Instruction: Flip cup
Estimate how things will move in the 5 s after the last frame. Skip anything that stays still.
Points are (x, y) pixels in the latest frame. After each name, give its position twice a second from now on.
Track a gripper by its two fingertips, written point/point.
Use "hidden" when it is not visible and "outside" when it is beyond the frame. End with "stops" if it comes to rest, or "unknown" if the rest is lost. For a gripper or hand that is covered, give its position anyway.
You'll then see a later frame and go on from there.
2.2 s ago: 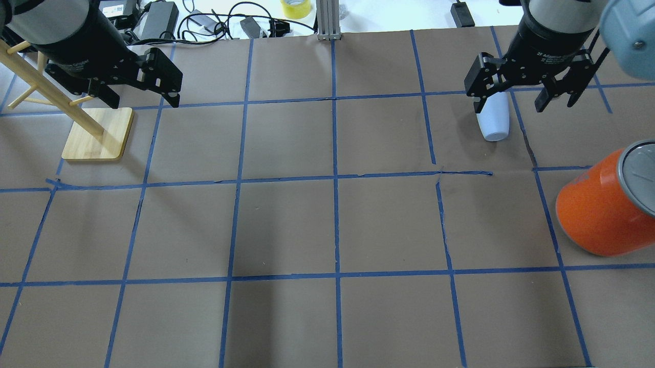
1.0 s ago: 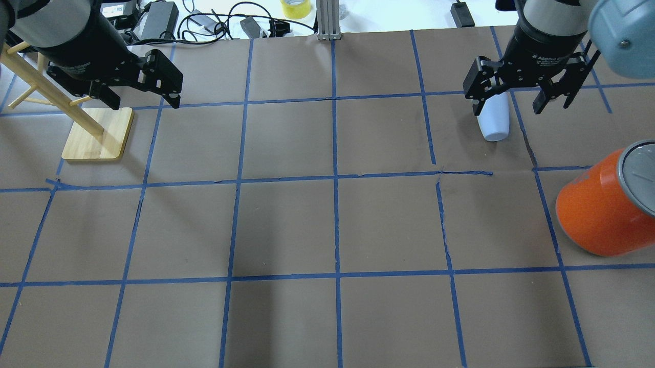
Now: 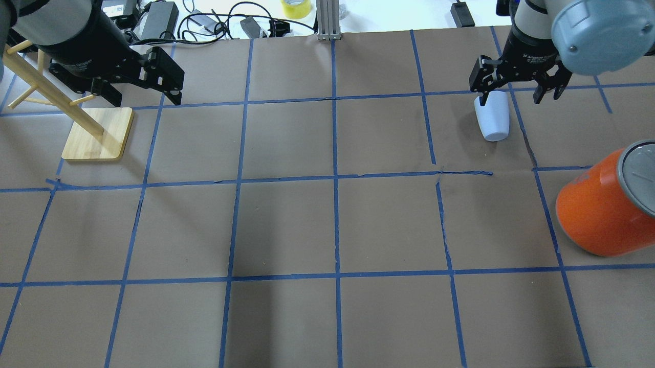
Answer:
pale blue cup: (493, 116) (493, 116) (493, 116) (493, 116) (492, 114) (463, 92) (380, 89) (332, 115) (297, 139) (293, 145) (290, 149)
robot's left gripper: (123, 102)/(177, 100) (125, 96)/(178, 94) (127, 98)/(180, 96) (129, 101)/(182, 99) (127, 106)/(180, 104) (128, 107)/(180, 106) (133, 114)/(184, 112) (128, 122)/(181, 120) (129, 125)/(182, 123) stops
robot's right gripper: (483, 101)/(533, 99) (475, 96)/(517, 94) (481, 106)/(519, 104) (478, 113)/(514, 112) (476, 115)/(507, 114) (443, 92)/(472, 86) (371, 102)/(391, 81) (319, 131)/(323, 102) (300, 153)/(298, 125) (296, 157)/(293, 129) (293, 164)/(290, 136)

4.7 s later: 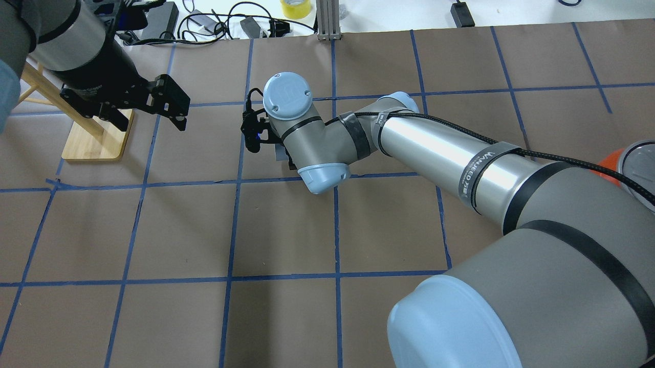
pale blue cup: (292, 147) (288, 150) (287, 146) (287, 146) (287, 148) (287, 151) (287, 151) (287, 151) (288, 150) (272, 120) (220, 90)
robot's left gripper: (129, 127)/(182, 126) (129, 128)/(182, 126) (129, 126)/(181, 124) (125, 125)/(175, 121) (180, 115)/(218, 104) (227, 123)/(255, 110) (263, 133)/(284, 116) (275, 145)/(293, 130) (288, 138)/(294, 133) (281, 108)/(283, 106) (230, 78)/(232, 78)
robot's right gripper: (294, 160)/(291, 132) (292, 164)/(289, 134) (287, 149)/(287, 114) (292, 119)/(310, 83) (329, 95)/(365, 73) (392, 79)/(435, 62) (416, 86)/(464, 78) (420, 94)/(470, 89) (415, 91)/(465, 88) (414, 89)/(465, 87) (415, 104)/(468, 102)

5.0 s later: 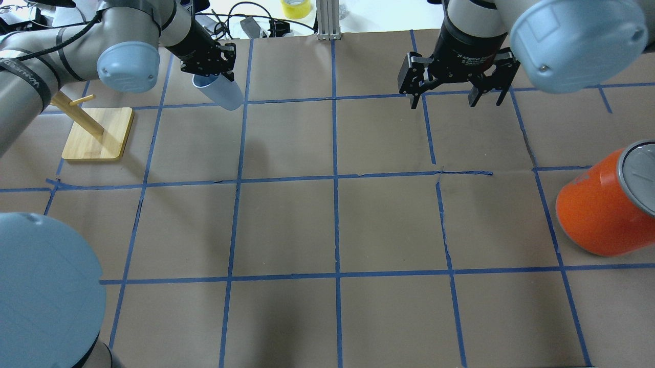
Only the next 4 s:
pale blue cup: (219, 90) (196, 96) (191, 111) (192, 115) stops
robot's left gripper: (230, 79)/(232, 78) (207, 89)/(209, 90) (203, 107)/(205, 107) (190, 99)/(211, 101) (168, 85)/(211, 87) (162, 83)/(212, 85) (159, 86)/(210, 88) stops
robot's right gripper: (415, 104)/(468, 103) (434, 107)/(487, 107) (441, 116)/(495, 116) (442, 118)/(496, 117) (442, 123)/(495, 122) stops

